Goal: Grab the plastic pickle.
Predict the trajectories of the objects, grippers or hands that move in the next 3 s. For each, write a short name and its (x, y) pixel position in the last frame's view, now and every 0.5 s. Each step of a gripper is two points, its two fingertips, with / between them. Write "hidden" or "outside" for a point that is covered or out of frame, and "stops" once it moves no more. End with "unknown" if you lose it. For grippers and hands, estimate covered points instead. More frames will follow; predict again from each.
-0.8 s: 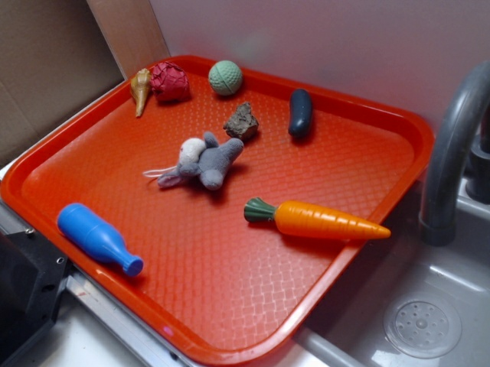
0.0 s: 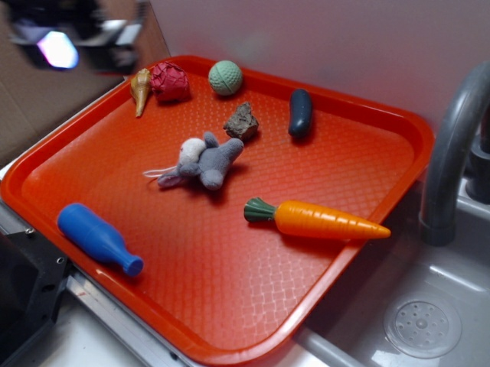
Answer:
dark green plastic pickle: (300, 113) (300, 113) (300, 113) (292, 117) (279, 122) (199, 79) (119, 35)
brown rock: (241, 122) (241, 122) (241, 122) (239, 124) (234, 128) (225, 130) (216, 133)
robot's right gripper: (75, 57)/(126, 59) (222, 100)/(268, 94) (273, 89)/(324, 88) (282, 79)/(331, 79) (275, 114)/(304, 116) (245, 124)/(266, 130) (151, 39)/(169, 41)

